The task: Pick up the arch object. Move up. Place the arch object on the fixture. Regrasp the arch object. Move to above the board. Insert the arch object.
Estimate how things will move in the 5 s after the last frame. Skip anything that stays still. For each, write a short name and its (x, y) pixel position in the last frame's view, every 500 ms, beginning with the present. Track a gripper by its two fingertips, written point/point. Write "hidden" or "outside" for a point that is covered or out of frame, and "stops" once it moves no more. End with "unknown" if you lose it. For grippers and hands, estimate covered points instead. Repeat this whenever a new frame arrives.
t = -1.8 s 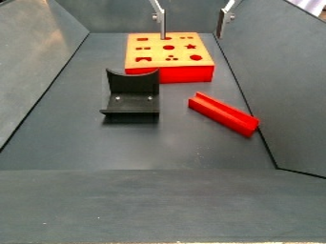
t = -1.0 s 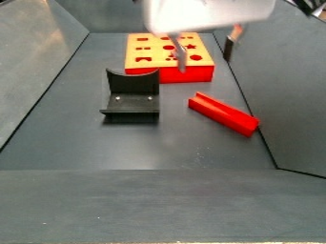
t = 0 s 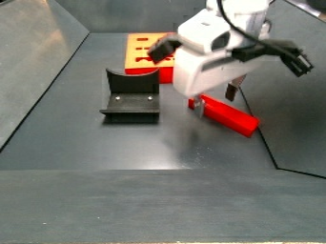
red arch-shaped peg: (224, 115) (223, 117) (222, 118) (224, 117) (225, 110) (228, 94) (235, 68) (241, 39) (212, 37) (188, 37) (166, 34)
gripper: (200, 113)/(226, 100) (201, 126)/(224, 110) (208, 121)/(218, 114) (209, 120)/(219, 113) (209, 115)/(219, 108) (213, 98)/(223, 91) (217, 74)/(228, 67) (225, 45)/(237, 39) (200, 39)/(214, 37) (174, 38)/(190, 38) (156, 39)/(172, 40)

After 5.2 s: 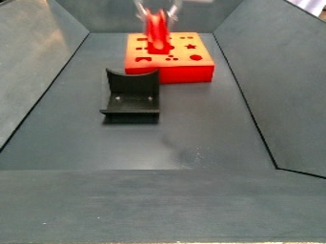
red arch-shaped peg: (157, 32) (147, 28) (137, 25) (131, 35) (132, 65) (132, 77) stops
gripper: (145, 32)/(163, 33) (127, 24)/(147, 25) (120, 22)/(140, 23) (123, 34)/(141, 34) (123, 66)/(140, 66) (123, 76)/(139, 75) (113, 76)/(149, 76) (107, 52)/(146, 52) (103, 25)/(145, 24) outside outside

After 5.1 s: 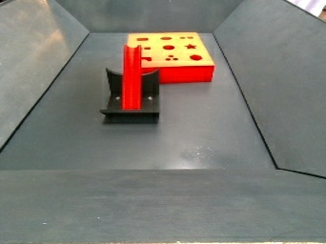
red arch-shaped peg: (132, 77) (132, 77) (132, 77) (132, 77) (132, 77) (132, 77) (132, 77) (132, 77) (123, 59) (110, 26) (97, 6)
gripper: outside outside outside outside outside (108, 4)/(151, 0) (112, 37)/(151, 33) (115, 62)/(151, 59) (117, 48)/(133, 46) (100, 9)/(119, 6) outside

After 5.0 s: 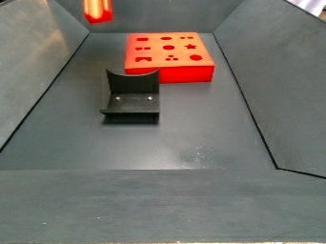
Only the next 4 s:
red arch-shaped peg: (97, 6) (120, 1) hidden hidden hidden (157, 9) (146, 16) (142, 22) (139, 27)
gripper: outside outside outside outside outside outside (135, 8)/(151, 7) (133, 14)/(149, 14) (128, 14)/(144, 14)

